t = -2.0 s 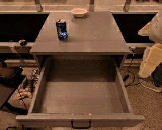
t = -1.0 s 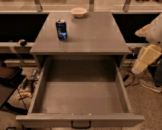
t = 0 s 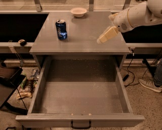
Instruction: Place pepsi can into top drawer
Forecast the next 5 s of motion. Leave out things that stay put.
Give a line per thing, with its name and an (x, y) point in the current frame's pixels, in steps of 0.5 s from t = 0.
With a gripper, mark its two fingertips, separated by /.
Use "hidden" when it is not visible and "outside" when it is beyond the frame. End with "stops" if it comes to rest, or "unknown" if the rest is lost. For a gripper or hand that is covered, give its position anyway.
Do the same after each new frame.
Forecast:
robot gripper: (98, 42)/(109, 17) (94, 39)/(105, 15) (86, 37)/(98, 16) (76, 36)/(89, 17) (71, 35)/(85, 18) (69, 35)/(82, 17) (66, 35)/(79, 17) (63, 35)/(75, 19) (59, 35)/(73, 21) (56, 34)/(68, 20) (53, 31)/(60, 21)

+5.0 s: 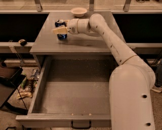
blue pepsi can: (61, 29) (61, 30) (61, 30) (62, 25) (62, 13) (70, 38) (78, 63) (83, 69) (79, 70) (75, 70) (68, 72)
robot gripper: (53, 31)/(60, 21) (53, 31)/(58, 22) (54, 30)/(56, 23) (53, 26)/(56, 17) (49, 16)/(54, 4) (58, 41)/(64, 28) (67, 66)/(74, 53) (74, 73)/(80, 60) (71, 73)/(76, 61) (67, 74)/(72, 62) (61, 76)/(65, 64)

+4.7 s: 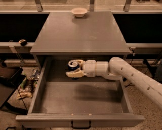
blue pepsi can: (74, 70) (66, 73) (63, 77) (63, 80) (63, 81) (63, 82) (63, 82) (63, 84) stops
robot gripper: (66, 74)/(71, 62) (58, 78)/(62, 65) (55, 82)/(59, 69) (56, 85)/(59, 72) (56, 86)/(59, 73) (56, 87)/(59, 73) (55, 87)/(59, 73) (57, 94)/(64, 67) (63, 92)/(66, 63) (73, 86)/(72, 57) (87, 75)/(84, 48)

